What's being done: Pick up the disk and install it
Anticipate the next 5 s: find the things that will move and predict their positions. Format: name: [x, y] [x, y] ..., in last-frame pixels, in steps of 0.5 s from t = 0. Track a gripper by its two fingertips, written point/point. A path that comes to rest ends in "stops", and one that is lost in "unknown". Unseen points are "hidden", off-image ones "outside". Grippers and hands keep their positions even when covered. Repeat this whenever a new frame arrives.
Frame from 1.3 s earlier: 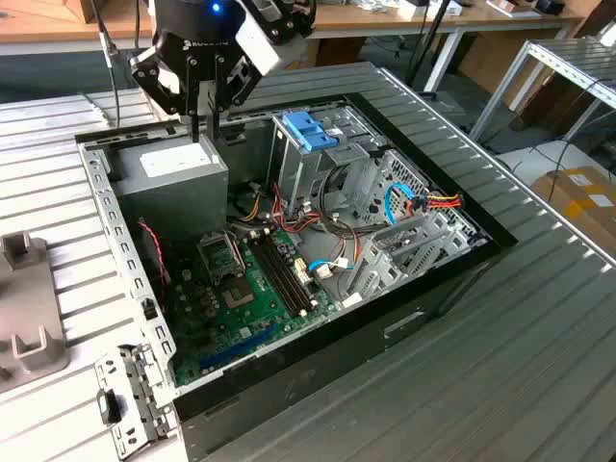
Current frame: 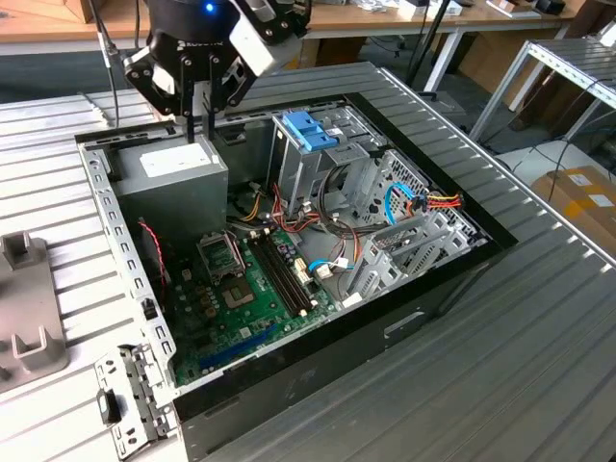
gripper: [212, 138]/[195, 141] [210, 139]/[194, 142] [207, 139]/[190, 142] [206, 140]/[189, 143] [204, 140]/[187, 143] [202, 140]/[185, 143] [201, 141]/[183, 144] [199, 141]/[182, 144] [197, 141]/[180, 145] [195, 142]/[177, 145] [191, 143]/[173, 146]

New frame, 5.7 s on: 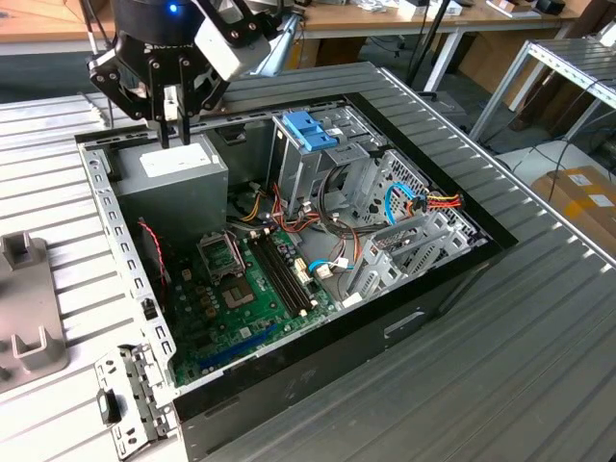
gripper: [189, 143]/[171, 146] [187, 144]/[169, 147] [185, 144]/[167, 147] [183, 145]/[165, 148] [181, 145]/[163, 148] [179, 145]/[161, 149] [177, 146]/[159, 149] [175, 146]/[157, 150] [173, 147]/[155, 150] [172, 147]/[153, 150] [169, 148]/[150, 151]

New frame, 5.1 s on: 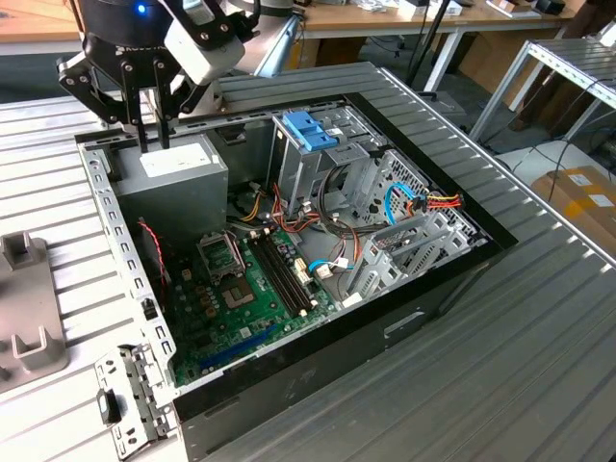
gripper: [168, 148]/[150, 151] [166, 148]/[147, 152] [163, 149]/[144, 152] [160, 149]/[142, 153] [157, 150]/[138, 153] [155, 151]/[136, 154] [153, 151]/[133, 155] [150, 152]/[130, 155] [147, 152]/[127, 156] [144, 153]/[124, 156] [142, 153]/[122, 157]

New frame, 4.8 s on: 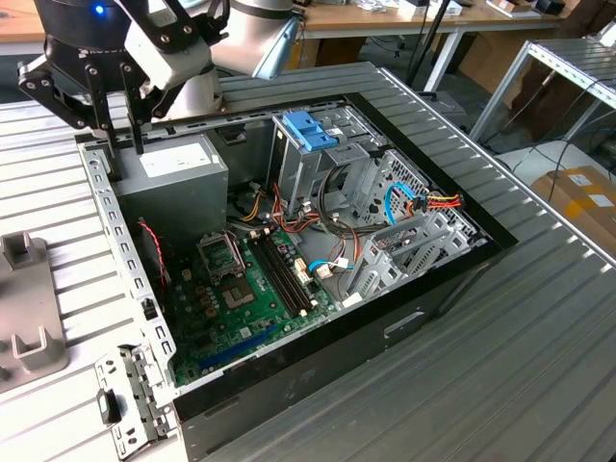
gripper: [143, 153]/[123, 157] [141, 154]/[121, 157] [138, 154]/[118, 158] [135, 155]/[115, 159] [133, 155]/[112, 159] [129, 156]/[109, 160] [127, 157]/[106, 160] [123, 157]/[103, 161] [120, 158]/[99, 162] [114, 160]/[93, 164] [99, 163]/[96, 164]

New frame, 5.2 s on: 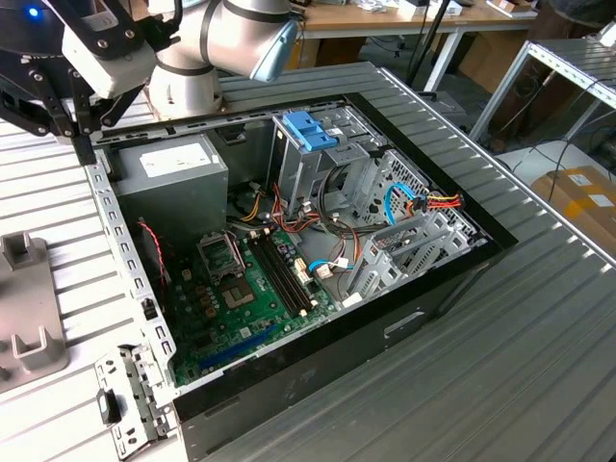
gripper: [95, 164]/[94, 164] [91, 165]/[90, 165] [86, 166]/[86, 166] [82, 167]/[81, 167] [78, 168]/[77, 168] [74, 168]/[74, 168] [71, 169]/[70, 169] [67, 170]/[66, 170] [64, 170]/[63, 171] [60, 171]/[59, 172] [57, 172]/[56, 172]

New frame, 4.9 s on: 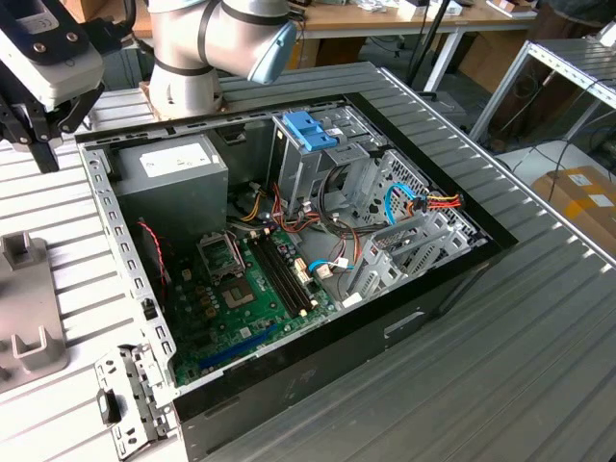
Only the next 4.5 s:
gripper: [57, 172]/[56, 172] [54, 173]/[53, 173] [50, 173]/[50, 174] [45, 175]/[45, 175] [42, 175]/[41, 176] [38, 176]/[37, 176] [33, 177]/[33, 177] [30, 178]/[29, 178] [25, 179]/[25, 179] [21, 180]/[20, 180]

